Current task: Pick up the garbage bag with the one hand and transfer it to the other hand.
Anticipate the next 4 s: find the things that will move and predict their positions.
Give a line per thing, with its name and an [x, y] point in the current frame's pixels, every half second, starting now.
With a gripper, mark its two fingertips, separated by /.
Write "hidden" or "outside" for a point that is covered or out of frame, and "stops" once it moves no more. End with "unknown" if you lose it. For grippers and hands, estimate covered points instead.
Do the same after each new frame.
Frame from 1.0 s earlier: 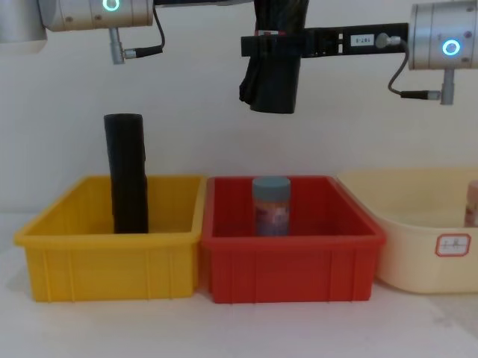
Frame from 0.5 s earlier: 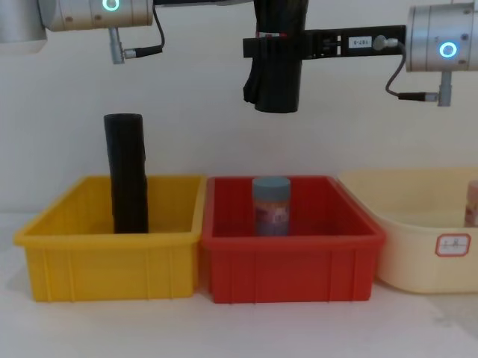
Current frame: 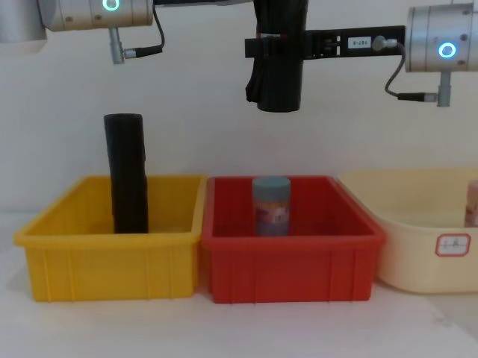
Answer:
black garbage bag roll: [280, 35] [280, 35] [280, 35] [283, 35] [308, 32] [358, 31] [391, 56] [411, 95] [431, 135]
robot's right gripper: [246, 46]/[260, 44] [246, 46]/[260, 44] [246, 45]/[260, 44] [246, 46]/[260, 44] [270, 44]/[285, 42] [324, 45]/[340, 43] [383, 62]/[401, 58] [420, 79]/[439, 75] [416, 69]/[434, 65]

